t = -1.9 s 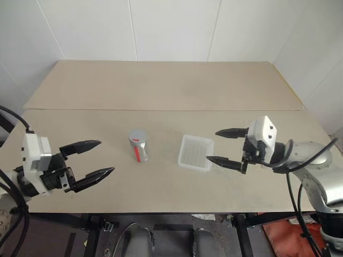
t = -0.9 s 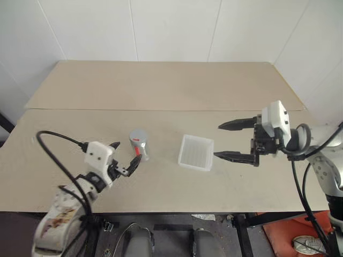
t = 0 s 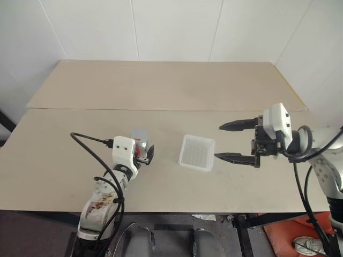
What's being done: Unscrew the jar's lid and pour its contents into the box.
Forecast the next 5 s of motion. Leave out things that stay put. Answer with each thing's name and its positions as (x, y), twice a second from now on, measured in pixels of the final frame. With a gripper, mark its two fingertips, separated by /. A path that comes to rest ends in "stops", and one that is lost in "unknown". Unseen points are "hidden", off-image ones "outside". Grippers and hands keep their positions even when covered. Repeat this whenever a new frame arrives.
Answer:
silver jar with red stripe: (141, 148) (143, 147) (139, 130) (153, 133) (154, 134) (153, 137) (148, 139) (145, 134) (145, 133) (137, 133) (137, 134)
gray lid with red mark: (139, 136) (141, 135) (135, 116) (150, 117) (151, 119) (149, 121) (143, 123) (142, 118) (142, 117) (134, 117) (133, 118)
left gripper: (130, 140)/(154, 145) (136, 138)/(152, 139) (139, 119)/(152, 126) (161, 125)/(163, 137) (163, 127)/(166, 139) (163, 130)/(164, 143) (158, 133)/(159, 147) (155, 127)/(157, 139) (154, 125)/(157, 137) (147, 125)/(150, 137) (147, 127)/(149, 138)
right gripper: (219, 128)/(214, 155) (219, 130)/(215, 157) (195, 112)/(188, 141) (151, 102)/(138, 125) (150, 104)/(139, 125) (145, 109)/(143, 129) (151, 106)/(156, 131) (145, 99)/(137, 125) (136, 99)/(125, 124) (150, 99)/(139, 123) (151, 97)/(141, 119)

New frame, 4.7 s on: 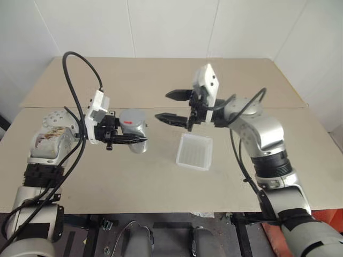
right gripper: (165, 95)/(155, 116) (142, 97)/(132, 121) (119, 100)/(108, 126) (137, 97)/(127, 122) (165, 88)/(154, 110) (148, 94)/(137, 118) (131, 99)/(120, 125) (134, 100)/(123, 126) (151, 96)/(141, 121) (151, 97)/(140, 122) (137, 103)/(126, 129)

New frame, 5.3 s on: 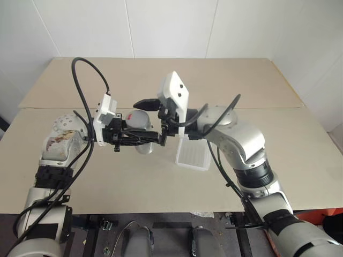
silver jar with red stripe: (141, 135) (141, 135) (139, 138) (146, 130) (167, 114) (196, 117) (203, 115) (181, 109) (158, 124) (155, 135) (155, 134)
gray lid with red mark: (137, 120) (141, 114) (174, 89) (223, 134) (230, 151) (231, 153) (231, 153) (231, 153) (230, 152) stops
left gripper: (152, 130)/(153, 141) (152, 130)/(154, 141) (150, 132)/(151, 145) (155, 126)/(159, 137) (171, 112)/(177, 122) (203, 116)/(208, 120) (212, 113)/(216, 116) (184, 105)/(193, 110) (155, 117)/(168, 123) (150, 131)/(169, 142) (113, 141)/(123, 161)
right gripper: (133, 105)/(121, 131) (136, 102)/(126, 122) (169, 78)/(158, 90) (224, 125)/(210, 132) (235, 143)/(218, 150) (230, 136)/(217, 149) (227, 132)/(215, 146) (223, 132)/(211, 145) (219, 132)/(207, 146) (217, 134)/(205, 148) (219, 138)/(207, 153)

